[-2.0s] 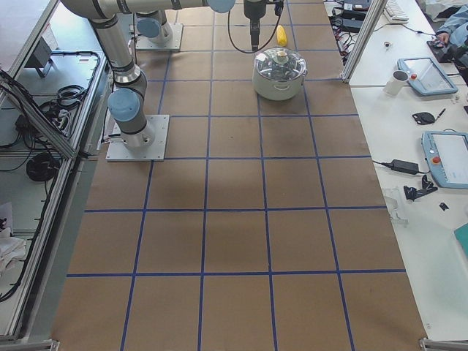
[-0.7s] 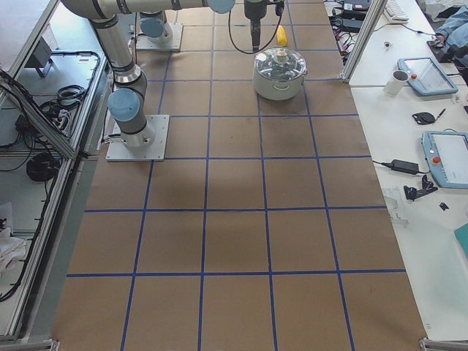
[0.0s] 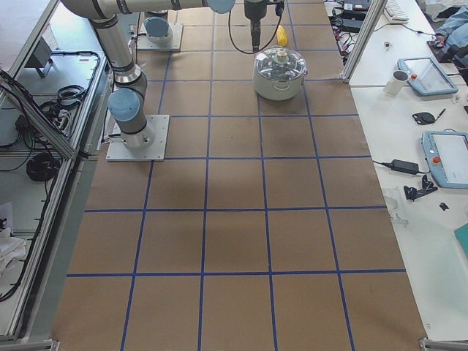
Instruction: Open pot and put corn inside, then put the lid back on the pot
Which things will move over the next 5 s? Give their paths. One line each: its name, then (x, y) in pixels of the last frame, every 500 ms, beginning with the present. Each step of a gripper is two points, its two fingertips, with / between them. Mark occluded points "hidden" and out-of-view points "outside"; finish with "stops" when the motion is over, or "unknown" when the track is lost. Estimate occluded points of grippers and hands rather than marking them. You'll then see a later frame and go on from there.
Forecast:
robot's left gripper: outside/(268, 1) (285, 14)/(272, 18) (288, 22)/(275, 26) (289, 29)/(275, 32) (288, 34)/(274, 37) (286, 36)/(275, 39) (285, 35)/(278, 37) (288, 18)/(282, 20) (289, 11)/(284, 14) (291, 14)/(285, 17) (290, 15)/(284, 18)
robot's right gripper: (256, 38)/(256, 52) (256, 38)/(256, 53) (256, 38)/(256, 53) (268, 36)/(269, 51) (285, 42)/(286, 57) (289, 45)/(290, 58) (287, 50)/(288, 62) (286, 53)/(287, 63) (287, 55)/(287, 61) stops

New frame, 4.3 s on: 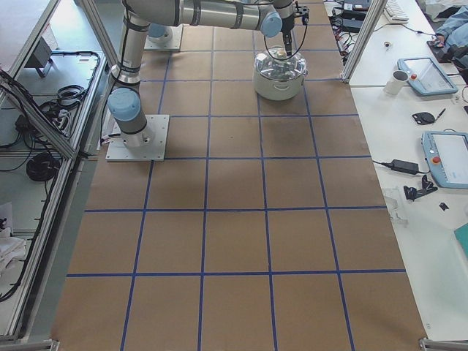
glass pot lid: (280, 63) (280, 63) (280, 63) (280, 63) (280, 63) (280, 61) (278, 56) (277, 51) (270, 50) (263, 49) (257, 48)
yellow corn cob: hidden hidden hidden hidden hidden hidden hidden (290, 12) (287, 20) (283, 28) (280, 39)
robot's left gripper: (290, 12)/(285, 15) (291, 15)/(285, 18) (290, 16)/(284, 19) (290, 18)/(283, 20) (290, 16)/(283, 18) (290, 13)/(284, 15) (291, 11)/(284, 14) (291, 10)/(284, 13) (290, 14)/(284, 17) (290, 27)/(283, 30) (283, 44)/(276, 47)
robot's right gripper: (289, 53)/(290, 57) (289, 53)/(289, 58) (288, 52)/(288, 60) (283, 54)/(283, 62) (282, 56)/(282, 63) (283, 55)/(283, 62) (282, 53)/(282, 59) (279, 43)/(280, 50) (267, 37)/(268, 44) (257, 35)/(258, 43) (259, 38)/(260, 45)

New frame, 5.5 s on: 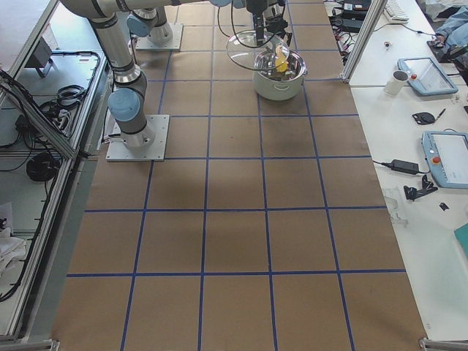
glass pot lid: (257, 50) (257, 50) (257, 50) (260, 49) (270, 47) (277, 52) (283, 57) (280, 60) stops
yellow corn cob: (281, 59) (281, 62) (279, 69) (279, 73) stops
robot's left gripper: (284, 59)/(277, 61) (285, 63)/(277, 65) (289, 52)/(273, 58) (282, 30)/(266, 37) (278, 5)/(268, 11) outside/(267, 2) outside/(257, 0) stops
robot's right gripper: (259, 38)/(260, 46) (259, 38)/(260, 46) (259, 38)/(260, 46) (260, 38)/(261, 45) (271, 37)/(272, 45) (280, 41)/(280, 48) (284, 48)/(285, 55) (281, 51)/(282, 58) stops

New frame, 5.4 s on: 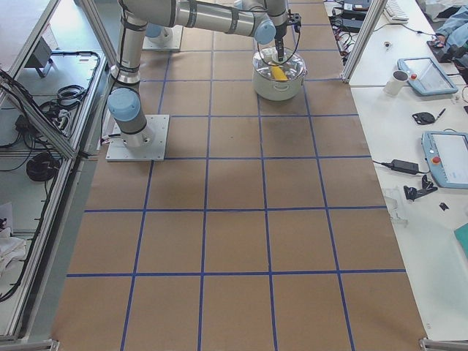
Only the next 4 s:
robot's right gripper: (280, 56)/(281, 63) (281, 55)/(282, 62) (282, 55)/(283, 61) (281, 55)/(282, 62) (281, 54)/(282, 63) (280, 42)/(282, 55) (271, 35)/(271, 49) (253, 31)/(252, 44) (250, 31)/(249, 45)

